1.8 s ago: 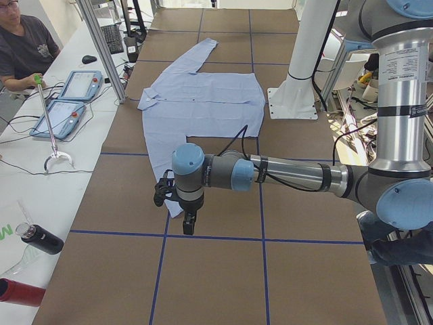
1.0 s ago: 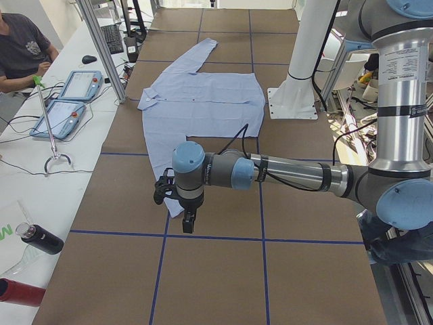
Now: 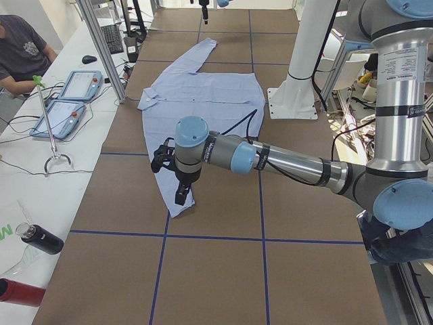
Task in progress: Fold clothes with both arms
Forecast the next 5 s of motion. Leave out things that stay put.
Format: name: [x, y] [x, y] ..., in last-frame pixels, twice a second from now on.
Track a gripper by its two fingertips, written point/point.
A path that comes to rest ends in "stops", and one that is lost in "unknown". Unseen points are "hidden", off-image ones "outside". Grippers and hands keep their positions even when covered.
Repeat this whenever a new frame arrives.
robot's right gripper: [207, 25]/[205, 20] [205, 33]/[202, 28] [206, 39]/[203, 34] [208, 40]/[204, 36] [209, 41]/[206, 37] [209, 41]/[207, 38] [208, 41]/[208, 40] [207, 39]/[207, 39] [203, 35]/[203, 35] [195, 36]/[195, 36] [190, 61]/[190, 61]

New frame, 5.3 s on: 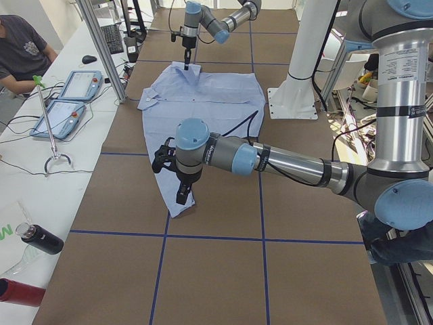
robot's left gripper: [183, 201]/[191, 179] [183, 201]/[191, 179] [183, 202]/[191, 180] [183, 202]/[191, 180] [183, 204]/[191, 181] [183, 205]/[191, 183] [182, 204]/[190, 182] [180, 202]/[189, 180] [172, 207]/[177, 184] [170, 215]/[169, 192] [176, 209]/[171, 188]
robot's right gripper: [186, 70]/[186, 70] [177, 76]/[177, 76] [173, 84]/[173, 84] [173, 92]/[173, 92] [176, 98]/[176, 98] [178, 100]/[178, 100] [176, 101]/[176, 99] [174, 101]/[174, 94] [176, 88]/[177, 81] [177, 68]/[178, 61] [183, 47]/[183, 39]

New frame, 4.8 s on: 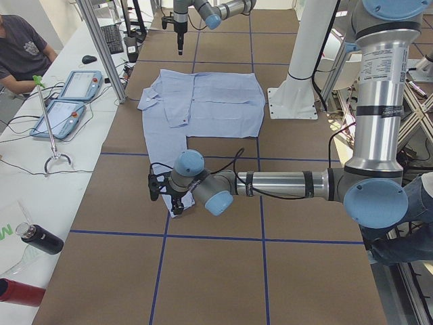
light blue shirt: [194, 117] [194, 117] [194, 117] [194, 117] [194, 117] [194, 117] [195, 115] [196, 113] [198, 110] [200, 107] [202, 105]
robot's left gripper: [173, 209]/[170, 188] [178, 214]/[173, 195] [182, 218]/[177, 202] [181, 215]/[177, 203] [180, 211]/[178, 205] [179, 206]/[179, 206] [178, 190]/[178, 190] [167, 146]/[166, 146] [168, 106]/[168, 106] [176, 80]/[176, 80] [180, 70]/[180, 70]
robot's right gripper: [181, 54]/[181, 47] [185, 41]/[185, 34] [187, 39]/[186, 32] [187, 40]/[186, 32] [187, 40]/[186, 32] [187, 40]/[186, 33] [187, 40]/[186, 33] [188, 39]/[187, 32] [189, 33]/[188, 26] stops

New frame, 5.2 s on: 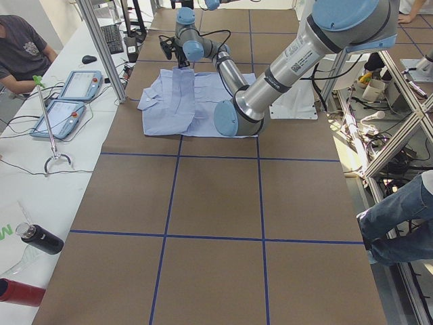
robot's left gripper: [181, 68]/[181, 67] [183, 65]/[183, 65] [180, 68]/[180, 67] [179, 69]/[178, 69] [181, 67]/[181, 67] [183, 66]/[183, 66] [192, 69]/[192, 69] [196, 72]/[194, 66] [198, 78]/[193, 65] [201, 89]/[198, 74] [205, 91]/[202, 76]
robot's right gripper: [191, 32]/[190, 25] [191, 32]/[190, 25] [191, 32]/[190, 25] [191, 32]/[190, 25] [191, 32]/[191, 25] [192, 32]/[191, 25] [192, 32]/[191, 25] [192, 32]/[191, 25] [198, 36]/[197, 31] [217, 45]/[217, 40] [240, 59]/[240, 53]

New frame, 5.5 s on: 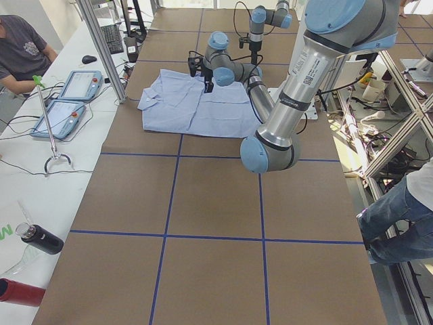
robot's left gripper: [205, 92]/[202, 77] [206, 93]/[203, 78] [206, 93]/[202, 78] [205, 92]/[202, 78] [205, 92]/[202, 77] [205, 93]/[202, 78] [208, 105]/[204, 91] [233, 126]/[228, 112] [250, 137]/[244, 126] [251, 138]/[248, 131] [251, 137]/[248, 132]
robot's right gripper: [253, 71]/[253, 64] [255, 77]/[254, 70] [256, 78]/[255, 73] [255, 76]/[255, 74] [254, 75]/[254, 74] [253, 74]/[253, 74] [250, 70]/[250, 70] [249, 69]/[249, 69] [248, 68]/[248, 68] stops

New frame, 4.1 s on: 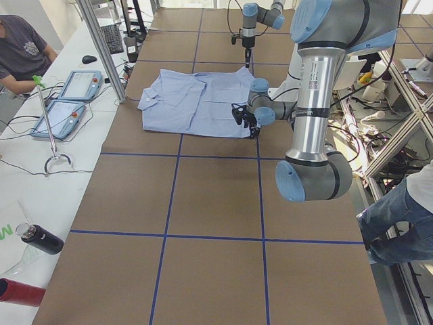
light blue shirt: [202, 104] [202, 103] [202, 103] [202, 103] [202, 103] [203, 102] [203, 101] [205, 100] [213, 102] [218, 103] [211, 105]
robot's left gripper: [251, 138]/[246, 128] [251, 138]/[248, 131] [251, 137]/[248, 132] [251, 137]/[248, 132] [252, 138]/[249, 133] [253, 137]/[251, 133] [252, 131]/[252, 131] [258, 121]/[258, 121] [270, 113]/[270, 113] [276, 110]/[276, 110] [245, 109]/[245, 109]
robot's right gripper: [247, 68]/[247, 68] [246, 67]/[246, 67] [245, 67]/[245, 67] [245, 67]/[245, 67] [245, 67]/[245, 67] [245, 67]/[245, 67] [244, 65]/[244, 65] [244, 58]/[244, 58] [255, 52]/[255, 52] [254, 50]/[254, 50] [234, 52]/[234, 52]

